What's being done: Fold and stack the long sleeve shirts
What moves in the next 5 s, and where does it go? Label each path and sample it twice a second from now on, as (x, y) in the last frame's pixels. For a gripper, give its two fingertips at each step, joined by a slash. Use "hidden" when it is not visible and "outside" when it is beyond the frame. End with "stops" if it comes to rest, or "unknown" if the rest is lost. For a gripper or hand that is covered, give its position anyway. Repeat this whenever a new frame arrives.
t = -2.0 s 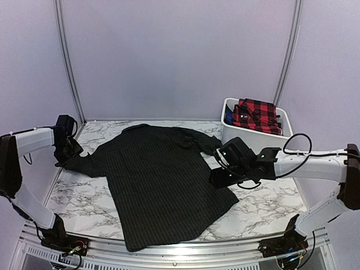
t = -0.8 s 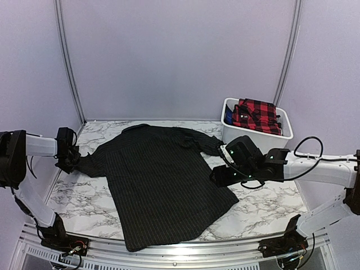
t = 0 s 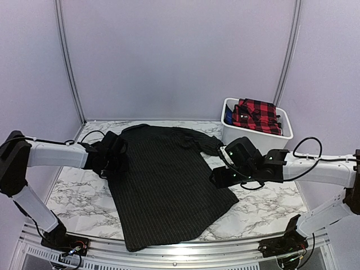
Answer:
robot's left gripper: (121, 167)/(126, 165) (108, 150)/(121, 144) (91, 163)/(99, 151) (100, 160)/(102, 156) (128, 149)/(128, 149) (121, 168)/(135, 164) (102, 164)/(114, 157) (107, 164)/(117, 159) (115, 156)/(117, 155) (137, 157)/(137, 157) (172, 167)/(172, 167)
robot's right gripper: (210, 179)/(222, 176) (205, 181)/(217, 177) (202, 180)/(215, 176) (202, 180)/(215, 176) (204, 178)/(216, 175) (201, 179)/(214, 175) (198, 178)/(211, 175) (198, 178)/(211, 174) (198, 178)/(211, 174) (193, 174)/(206, 171) (179, 167)/(191, 165)

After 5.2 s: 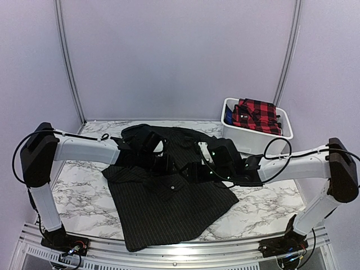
robot's left gripper: (170, 172)/(179, 171) (145, 163)/(155, 159) (148, 174)/(153, 172) (154, 180)/(158, 179) (154, 180)/(158, 179) (154, 180)/(158, 178) (154, 180)/(158, 178) (154, 180)/(158, 178) (146, 168)/(153, 165) (119, 159)/(126, 155) (111, 176)/(117, 172)
robot's right gripper: (179, 172)/(191, 171) (174, 184)/(186, 182) (169, 184)/(180, 180) (172, 186)/(184, 181) (168, 190)/(178, 185) (167, 189)/(178, 184) (168, 187)/(177, 183) (169, 182)/(174, 179) (174, 174)/(174, 174) (185, 126)/(185, 126) (203, 100)/(203, 100)

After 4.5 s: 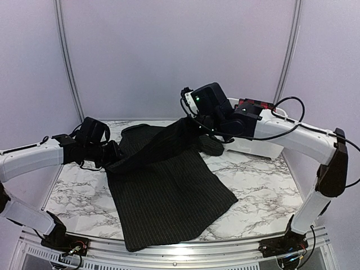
dark pinstriped long sleeve shirt: (166, 181) (167, 178) (167, 182) (162, 191) (158, 198) (157, 195) (157, 188) (157, 181) (157, 181) (157, 181) (159, 179)
robot's left gripper: (118, 159)/(125, 155) (109, 178)/(117, 174) (117, 174)/(125, 170) (129, 153)/(136, 150) (121, 153)/(128, 150) (109, 160)/(116, 155) (107, 201)/(114, 198) (98, 229)/(108, 228) (95, 240)/(105, 239) (95, 246)/(101, 246) (109, 244)/(109, 244)
robot's right gripper: (188, 123)/(188, 123) (202, 103)/(202, 103) (207, 173)/(207, 173) (204, 195)/(204, 195) (198, 198)/(198, 198) (177, 113)/(177, 113) (155, 68)/(155, 68) (150, 55)/(150, 55) (150, 56)/(150, 56) (151, 55)/(151, 55) (152, 53)/(152, 53)

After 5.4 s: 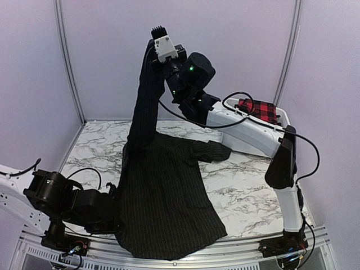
dark pinstriped long sleeve shirt: (163, 177) (166, 179) (168, 183) (169, 189) (169, 193) (169, 194) (169, 194) (169, 194) (169, 193) (165, 190) (164, 189)
robot's left gripper: (124, 226)/(124, 226) (153, 233)/(153, 233) (157, 239)/(162, 240) (149, 208)/(159, 207) (137, 192)/(145, 190) (123, 137)/(129, 134) (129, 135)/(134, 134) (129, 137)/(131, 136) (128, 136)/(128, 136) (117, 134)/(117, 134) (114, 138)/(114, 138)
robot's right gripper: (159, 43)/(159, 43) (162, 61)/(162, 61) (176, 55)/(176, 55) (173, 102)/(173, 102) (184, 137)/(184, 137) (187, 160)/(187, 160) (188, 161)/(188, 161) (189, 158)/(189, 158) (188, 155)/(188, 155) (182, 138)/(182, 138) (179, 99)/(179, 99)

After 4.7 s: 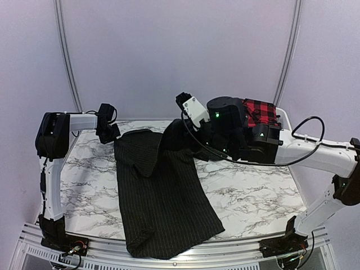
robot's left gripper: (114, 139)/(114, 139) (111, 139)/(115, 137) (126, 133)/(132, 130) (143, 148)/(152, 145) (146, 151)/(155, 148) (153, 151)/(161, 149) (156, 146)/(156, 146) (153, 141)/(153, 141) (151, 133)/(151, 133) (149, 140)/(154, 137) (127, 136)/(131, 134)
robot's right gripper: (183, 124)/(183, 124) (170, 111)/(170, 111) (162, 138)/(162, 138) (169, 184)/(169, 184) (170, 196)/(170, 196) (170, 197)/(170, 197) (174, 188)/(174, 188) (189, 166)/(189, 166) (202, 158)/(202, 158) (196, 182)/(198, 179) (185, 189)/(193, 182)

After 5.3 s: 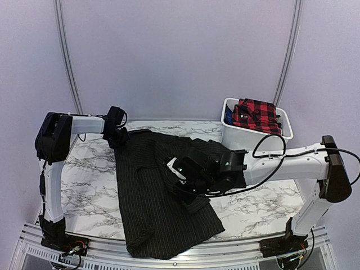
dark pinstriped long sleeve shirt: (165, 191) (163, 185) (163, 178) stops
robot's left gripper: (124, 143)/(124, 143) (120, 143)/(120, 143) (119, 137)/(123, 134) (113, 130)/(123, 123) (117, 195)/(127, 193) (124, 224)/(133, 224) (136, 224)/(136, 224) (132, 218)/(132, 218) (129, 228)/(137, 229) (126, 227)/(136, 228) (133, 233)/(138, 234)
robot's right gripper: (175, 192)/(183, 185) (172, 204)/(179, 199) (177, 188)/(184, 185) (170, 180)/(180, 176) (163, 210)/(172, 201) (148, 245)/(155, 232) (149, 234)/(150, 233) (147, 226)/(147, 226) (149, 235)/(154, 227) (151, 212)/(159, 205) (150, 215)/(160, 207)

